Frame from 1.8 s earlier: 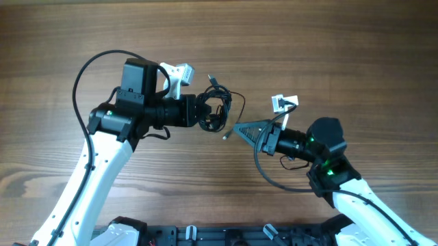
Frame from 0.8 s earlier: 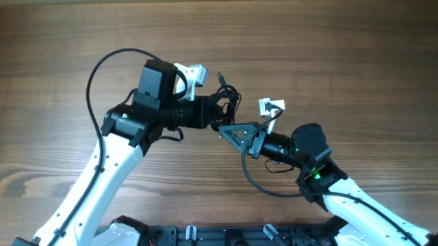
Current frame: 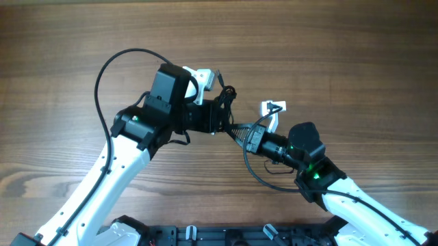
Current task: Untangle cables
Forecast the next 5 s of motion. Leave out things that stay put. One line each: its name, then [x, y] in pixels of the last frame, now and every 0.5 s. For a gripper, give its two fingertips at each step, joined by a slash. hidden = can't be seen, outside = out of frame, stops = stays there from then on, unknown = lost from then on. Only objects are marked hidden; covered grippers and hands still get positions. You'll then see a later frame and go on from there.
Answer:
tangled black cable bundle: [225, 106] [229, 116] [246, 118] [210, 94] [199, 109] [207, 116] [216, 114] [217, 109] [217, 106] [210, 106] [210, 106]
robot's left gripper: [223, 113]/[224, 113] [232, 120]/[232, 120] [252, 118]/[252, 119] [206, 87]/[206, 87] [189, 99]/[189, 99] [199, 109]/[199, 108] [208, 111]/[208, 111] [210, 111]/[210, 111] [213, 111]/[214, 110] [201, 106]/[201, 106] [203, 106]/[203, 106]
robot's right gripper: [226, 127]/[227, 127] [234, 116]/[234, 117] [236, 112]/[237, 113] [241, 104]/[247, 110] [221, 127]/[232, 128] [214, 124]/[224, 131] [216, 118]/[223, 130] [224, 107]/[225, 126] [225, 106]/[232, 120] [239, 108]/[250, 120] [220, 116]/[232, 117]

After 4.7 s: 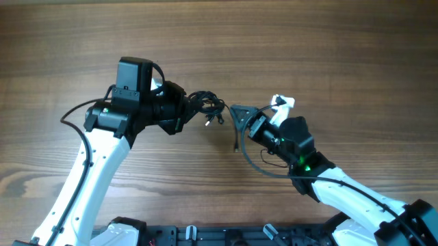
tangled black cable bundle: [207, 106] [214, 108] [221, 113] [217, 117] [217, 115] [226, 111] [216, 111] [186, 92] [207, 104] [216, 111] [214, 115]
robot's left gripper: [201, 105]/[201, 105] [208, 108]/[208, 108] [218, 114]/[218, 114] [204, 127]/[205, 127] [197, 108]/[197, 108] [230, 117]/[230, 117] [198, 106]/[199, 105] [174, 91]/[174, 91] [200, 100]/[200, 101] [215, 108]/[215, 108] [195, 108]/[196, 108]
robot's right gripper: [230, 108]/[243, 116] [220, 117]/[231, 118] [228, 117]/[229, 117] [236, 114]/[237, 114] [236, 113]/[241, 111] [234, 118]/[238, 118] [231, 123]/[231, 123] [231, 129]/[235, 128] [233, 116]/[238, 114] [232, 112]/[234, 112] [227, 120]/[227, 120]

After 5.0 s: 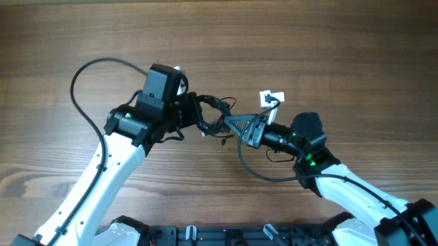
tangled black cable bundle: [214, 115] [175, 100] [187, 99] [201, 107] [204, 106] [211, 103] [218, 100] [213, 97] [207, 96] [217, 108] [229, 124]
robot's left gripper: [195, 108]/[196, 108] [145, 105]/[145, 105] [180, 96]/[180, 95] [190, 99]/[190, 99] [191, 99]/[191, 99] [188, 95]/[188, 95] [208, 93]/[208, 93] [206, 89]/[206, 89] [194, 84]/[194, 84] [212, 93]/[212, 93] [224, 111]/[224, 111]
robot's right gripper: [227, 120]/[227, 120] [227, 126]/[227, 126] [228, 117]/[236, 114] [215, 112]/[228, 109] [229, 119]/[244, 121] [263, 119]/[278, 128] [245, 103]/[266, 102] [217, 114]/[232, 113] [206, 127]/[225, 127] [239, 114]/[258, 100] [238, 114]/[250, 99]

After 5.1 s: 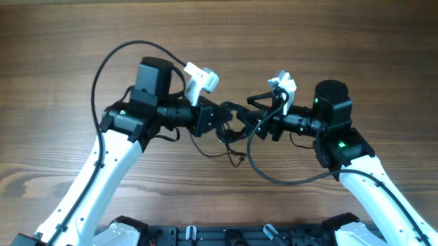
tangled black cable bundle: [231, 126] [233, 115] [234, 115] [235, 116] [237, 116] [238, 129] [240, 142] [255, 117] [263, 101] [264, 99] [240, 117]
robot's left gripper: [230, 115]/[230, 115] [219, 106]/[239, 122] [219, 104]/[235, 111] [230, 109]/[230, 109] [234, 112]/[234, 112] [238, 121]/[238, 121] [243, 139]/[243, 139] [229, 114]/[253, 128] [237, 124]/[255, 103] [259, 108]/[259, 107] [228, 123]/[229, 123]
robot's right gripper: [238, 114]/[247, 101] [246, 102]/[246, 102] [243, 105]/[243, 105] [251, 94]/[260, 94] [255, 108]/[263, 97] [253, 120]/[257, 108] [244, 129]/[244, 124] [262, 96]/[262, 96] [273, 88]/[273, 89] [274, 87]/[274, 88] [286, 92]/[304, 106]

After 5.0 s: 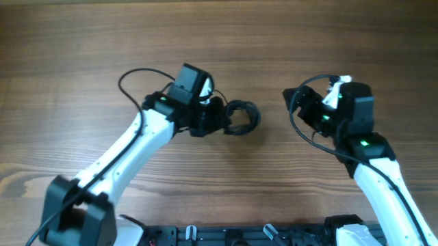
tangled black cable bundle: [240, 117] [238, 137] [220, 137] [218, 127] [213, 118] [235, 111] [240, 115] [243, 118] [248, 121] [253, 124] [248, 122]
robot's left gripper: [228, 123]/[229, 123] [225, 136]/[226, 136] [209, 127]/[209, 127] [210, 117]/[210, 117] [201, 108]/[201, 108] [219, 104]/[220, 104] [223, 109]/[223, 109] [231, 112]/[231, 112] [239, 113]/[239, 113] [245, 111]/[245, 111] [232, 112]/[232, 112]
robot's right gripper: [286, 92]/[304, 106] [291, 94]/[315, 107] [271, 103]/[288, 116] [254, 88]/[261, 103] [247, 95]/[256, 114] [238, 89]/[244, 113] [247, 81]/[250, 108] [239, 90]/[241, 98] [244, 107]/[244, 108] [238, 104]/[238, 104] [241, 93]/[244, 98]

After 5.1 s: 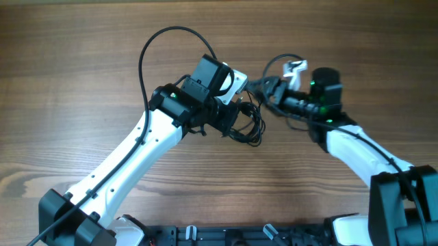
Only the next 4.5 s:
tangled black cable bundle: [246, 122] [237, 97] [235, 97] [236, 100] [245, 100] [238, 93] [242, 95] [256, 107] [261, 110] [259, 105]
robot's left gripper: [232, 113]/[232, 113] [218, 94]/[218, 94] [218, 94]/[218, 94] [217, 100]/[217, 100] [220, 102]/[220, 102] [213, 89]/[213, 89] [227, 95]/[227, 95] [245, 114]/[246, 114] [237, 104]/[238, 104] [240, 106]/[240, 106]
robot's right gripper: [248, 83]/[257, 94] [268, 98]/[272, 95] [244, 106]/[248, 102] [254, 105]/[254, 105] [289, 108]/[291, 110] [276, 96]/[292, 100] [256, 98]/[275, 92] [284, 77]/[310, 87] [337, 83]/[355, 106] [290, 102]/[296, 87]

